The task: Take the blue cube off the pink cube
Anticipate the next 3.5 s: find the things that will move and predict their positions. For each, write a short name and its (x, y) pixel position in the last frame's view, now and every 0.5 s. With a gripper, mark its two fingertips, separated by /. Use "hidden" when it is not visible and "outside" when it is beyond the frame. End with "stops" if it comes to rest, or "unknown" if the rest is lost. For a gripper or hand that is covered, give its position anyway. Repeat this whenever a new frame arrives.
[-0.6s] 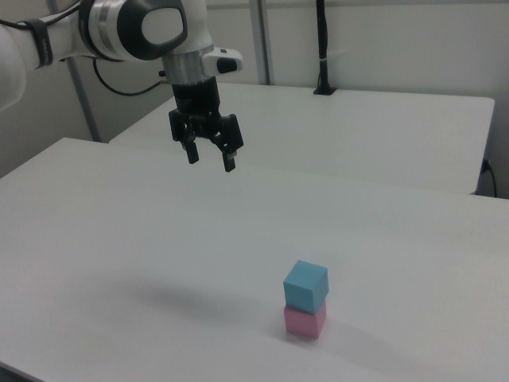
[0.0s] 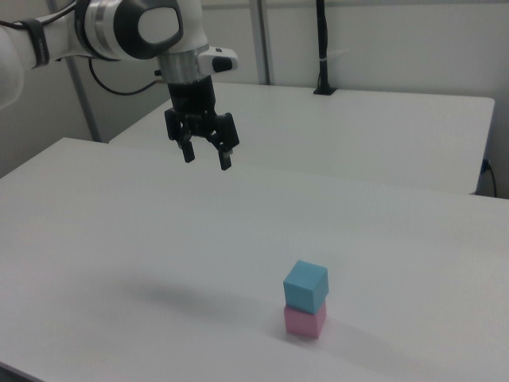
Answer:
blue cube: (306, 286) (306, 286) (306, 286) (306, 286) (288, 261) (255, 215) (229, 225) (205, 239)
gripper: (228, 169)/(195, 162) (255, 178)/(215, 174) (322, 249)/(278, 239) (333, 289)/(291, 279) (323, 288)/(297, 282) (272, 220)/(249, 217) (222, 225)/(202, 223) (224, 211)/(194, 208)

